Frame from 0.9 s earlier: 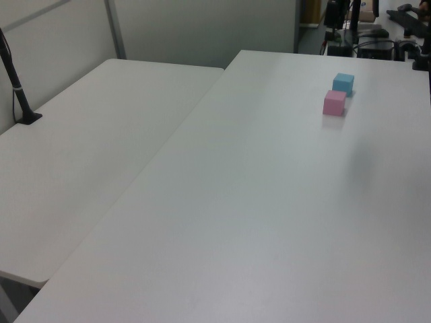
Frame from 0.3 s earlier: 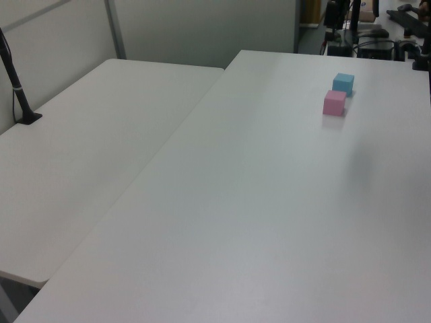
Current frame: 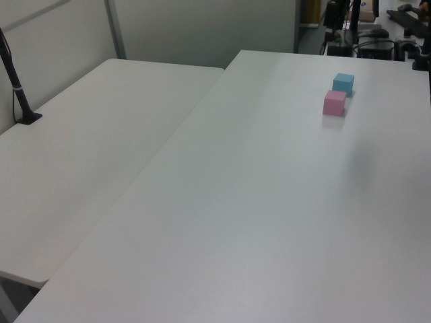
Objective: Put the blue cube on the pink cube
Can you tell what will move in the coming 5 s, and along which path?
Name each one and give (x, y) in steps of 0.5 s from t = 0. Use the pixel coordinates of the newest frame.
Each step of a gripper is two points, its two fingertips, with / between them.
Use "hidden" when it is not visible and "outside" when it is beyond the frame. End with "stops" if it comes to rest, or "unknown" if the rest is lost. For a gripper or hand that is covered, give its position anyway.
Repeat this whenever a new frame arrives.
blue cube: (343, 85) (343, 85) (343, 85) (343, 85) (343, 85) (343, 85) (340, 78) (337, 72) (336, 74) (337, 82) (339, 87)
gripper: (338, 30)/(329, 41) (358, 25)/(359, 36) (370, 38)/(367, 50) (361, 58)/(352, 69) (357, 65)/(347, 76) (351, 76)/(340, 87) (345, 75)/(338, 82) (346, 63)/(339, 69) (340, 73)/(334, 80) (344, 77)/(338, 84) (346, 78)/(337, 88)

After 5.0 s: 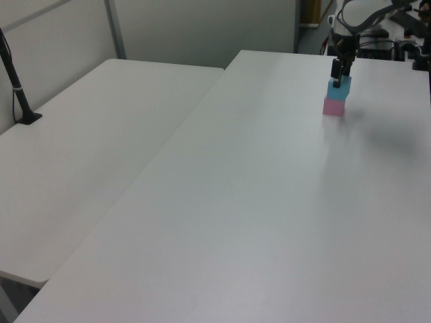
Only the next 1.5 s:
gripper: (346, 77)/(337, 88) (349, 66)/(339, 77) (348, 26)/(335, 37) (345, 23)/(335, 34)

